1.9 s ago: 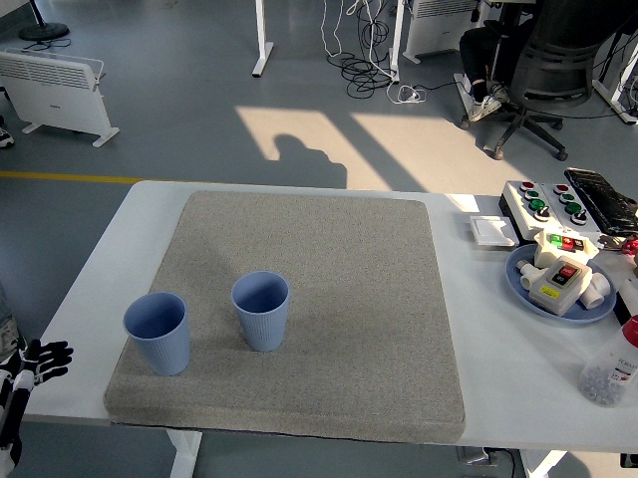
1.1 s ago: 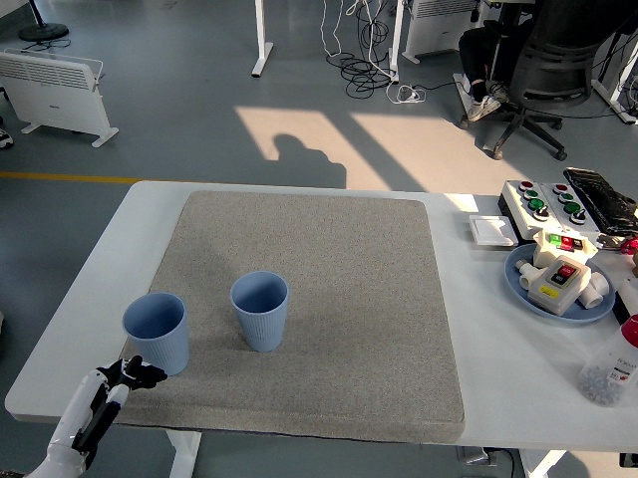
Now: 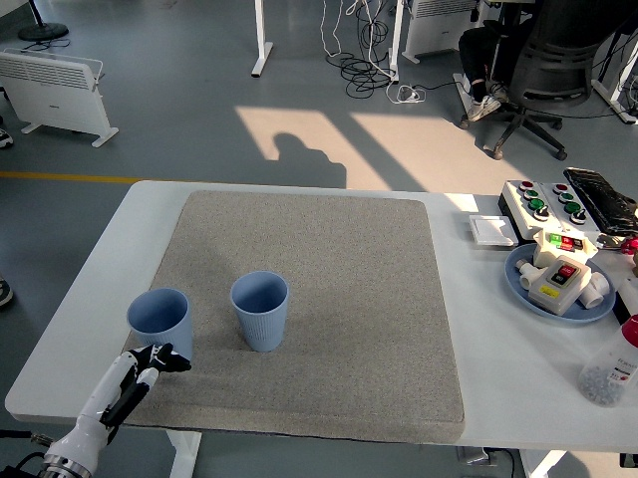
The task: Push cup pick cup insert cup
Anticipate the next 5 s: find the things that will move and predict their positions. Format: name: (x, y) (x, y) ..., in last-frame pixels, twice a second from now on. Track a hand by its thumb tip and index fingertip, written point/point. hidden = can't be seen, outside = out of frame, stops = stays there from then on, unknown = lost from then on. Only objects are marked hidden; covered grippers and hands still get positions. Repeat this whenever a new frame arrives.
blue ribbed cup: (161, 329) (162, 319) (163, 315) (164, 304) (164, 298) (165, 288) (165, 277) (165, 270) (164, 266) stops
black and white robot hand: (169, 345)/(186, 361) (172, 335)/(189, 351) (178, 332)/(195, 348) (175, 319)/(192, 335) (182, 313)/(197, 328) (187, 303)/(201, 319) (195, 290)/(206, 305) (196, 283)/(207, 298) (194, 279)/(205, 295) (189, 280)/(200, 295) (194, 262)/(203, 273)

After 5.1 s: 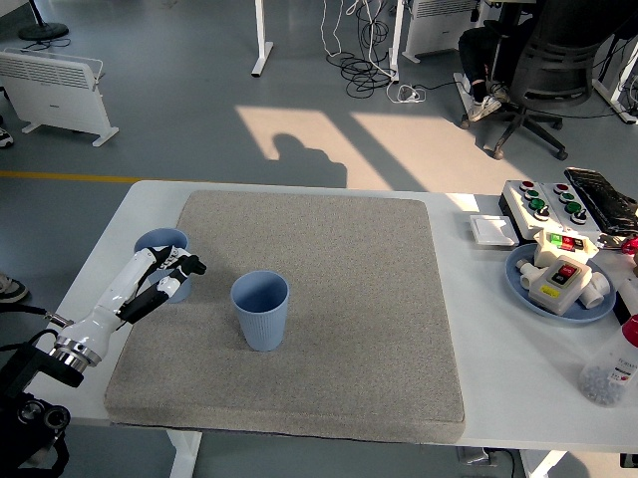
blue ribbed cup: (261, 311) (261, 311) (261, 311) (260, 310) (245, 287) (201, 214) (160, 198) (152, 210) (149, 218) (154, 225) (159, 247)
black and white robot hand: (195, 258)/(204, 268) (277, 316)/(279, 242) (271, 332)/(293, 262) (260, 334)/(289, 278) (246, 310)/(273, 254) (206, 238)/(229, 176) (166, 221)/(186, 161) (158, 232)/(176, 175) (157, 239)/(172, 183) (164, 234)/(170, 179) (159, 191)/(144, 135)

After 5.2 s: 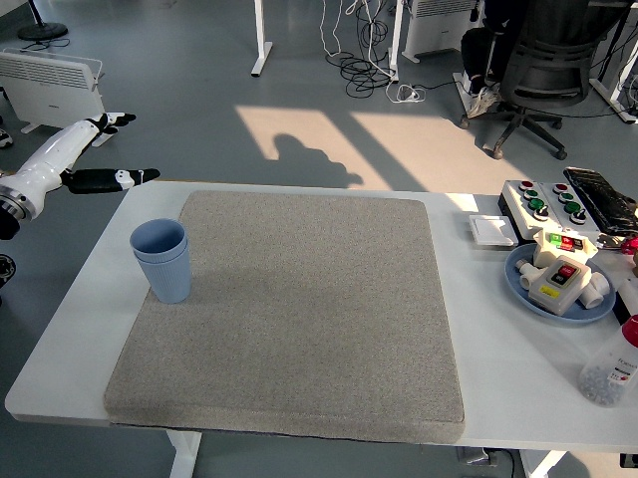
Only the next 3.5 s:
black and white robot hand: (158, 173)/(134, 117) (57, 167)/(71, 176) (12, 248)/(46, 248) (20, 264)/(61, 258) (30, 268)/(71, 263) (33, 275)/(73, 270) (32, 280)/(69, 275) (28, 280)/(65, 273)

